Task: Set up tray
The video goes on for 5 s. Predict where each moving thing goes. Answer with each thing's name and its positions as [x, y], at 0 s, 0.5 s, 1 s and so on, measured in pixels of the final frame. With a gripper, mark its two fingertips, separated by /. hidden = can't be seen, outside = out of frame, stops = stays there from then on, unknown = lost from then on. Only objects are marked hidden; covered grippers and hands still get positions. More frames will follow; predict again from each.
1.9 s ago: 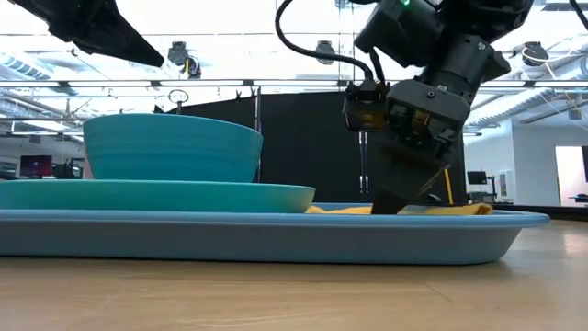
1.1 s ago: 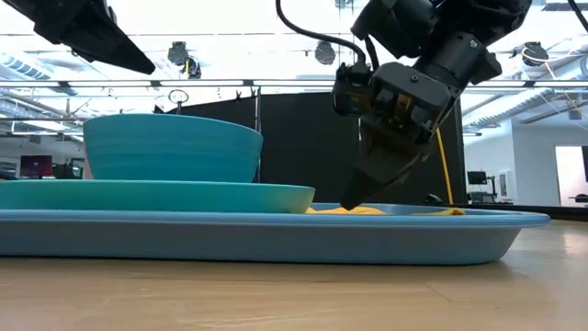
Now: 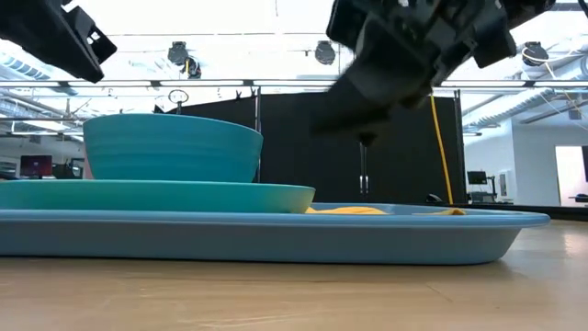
robot's left gripper: [101, 78]/[96, 74] [39, 75]/[30, 68] outside outside outside outside outside outside outside outside outside
robot's right gripper: [307, 118]/[304, 132] [309, 11]/[295, 35] [293, 31]/[282, 48] [275, 15]/[274, 20] [289, 24]/[288, 28] [291, 19]/[290, 24] [294, 28]/[292, 33] stops

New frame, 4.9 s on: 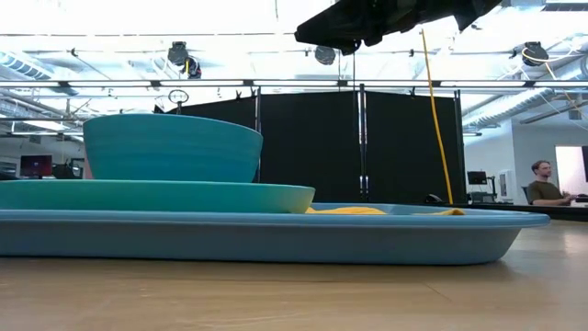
blue tray: [257, 234] [261, 234] [263, 234] [265, 234] [268, 234] [269, 234] stops
teal plate: [154, 199] [158, 199] [161, 199] [163, 199] [166, 199] [167, 199] [167, 199] [167, 199] [167, 199] [167, 199] [174, 199]
turquoise bowl: [172, 154] [175, 154] [178, 154] [180, 154] [182, 154] [184, 154] [184, 154] [184, 154] [184, 154] [184, 154] [190, 155]
yellow cloth napkin: [382, 215] [386, 215] [388, 215] [389, 215] [391, 215] stops

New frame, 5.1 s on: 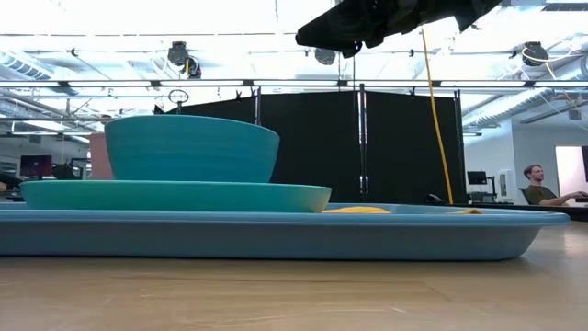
pale yellow utensil: hidden hidden hidden [6, 194] [12, 172] [20, 145] [28, 118] [67, 44] [114, 5] [226, 2] [381, 1]
robot's left gripper: outside outside outside outside outside outside [9, 136]/[18, 131] [96, 20]/[99, 9] outside outside outside
robot's right gripper: [295, 32]/[294, 38] [295, 33]/[294, 38] [295, 33]/[294, 38] [295, 33]/[294, 38] [295, 33]/[294, 38] [296, 35]/[294, 40] [296, 35]/[294, 39] [312, 24]/[310, 30] outside outside outside

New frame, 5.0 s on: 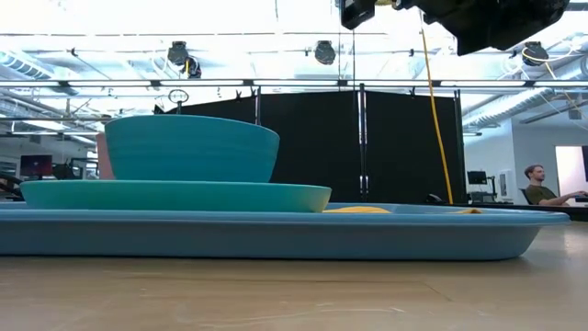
pale yellow utensil: [381, 1] hidden hidden hidden hidden hidden [379, 2] [366, 23] [351, 49] [358, 99] [365, 149]
robot's right gripper: outside outside outside outside outside outside outside outside [347, 28]/[347, 35] [353, 96]/[356, 103] [344, 151]/[348, 158]

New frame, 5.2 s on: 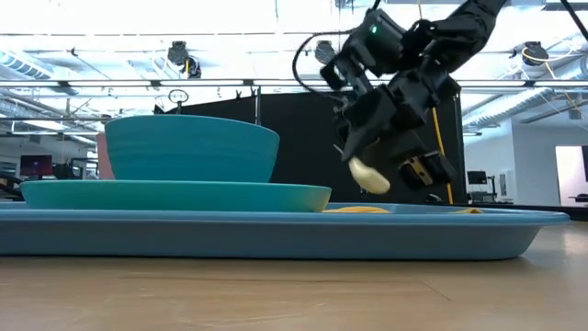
blue tray: [274, 233] [272, 233] [269, 233] [269, 233] [268, 233] [261, 233] [254, 233] stops
teal plate: [175, 199] [173, 199] [170, 199] [170, 199] [168, 199] [159, 199] [151, 199] stops
turquoise bowl: [191, 155] [189, 155] [187, 154] [187, 154] [185, 154] [177, 154] [169, 154] stops
pink cup: [123, 170] [121, 170] [119, 170] [119, 170] [118, 170] [111, 170] [105, 170] stops
yellow cloth napkin: [395, 214] [393, 214] [390, 214] [390, 214] [389, 214] [382, 214] [376, 214] stops
pale yellow utensil: [367, 169] [370, 182] [370, 188] [372, 188] [370, 191] [350, 202] [331, 212] stops
robot's left gripper: outside outside outside outside outside outside outside [171, 4]/outside [115, 46]/[123, 22] [32, 126]/[49, 114] outside
robot's right gripper: [342, 159]/[347, 166] [352, 187]/[358, 193] [348, 189]/[354, 195] [346, 189]/[355, 198] [343, 186]/[355, 198] [326, 172]/[337, 185] [304, 108]/[305, 110] [287, 57]/[287, 58] [276, 38]/[276, 38] [280, 48]/[280, 48] [279, 35]/[279, 35]

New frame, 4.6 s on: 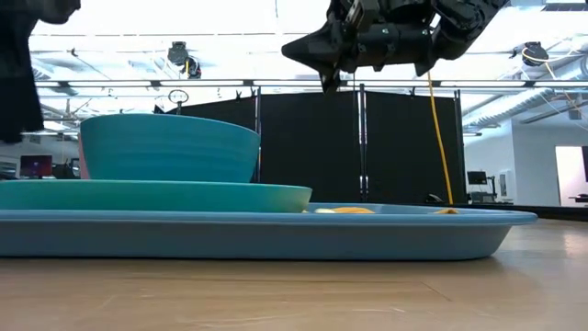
robot's left gripper: [20, 141]/[38, 131] outside outside outside outside outside outside outside outside outside outside
robot's right gripper: [280, 47]/[280, 47] [279, 33]/[279, 33] [280, 27]/[280, 27] [280, 16]/[280, 16] [280, 14]/[280, 14] [279, 10]/[279, 10] [278, 7]/[278, 7] outside outside stops

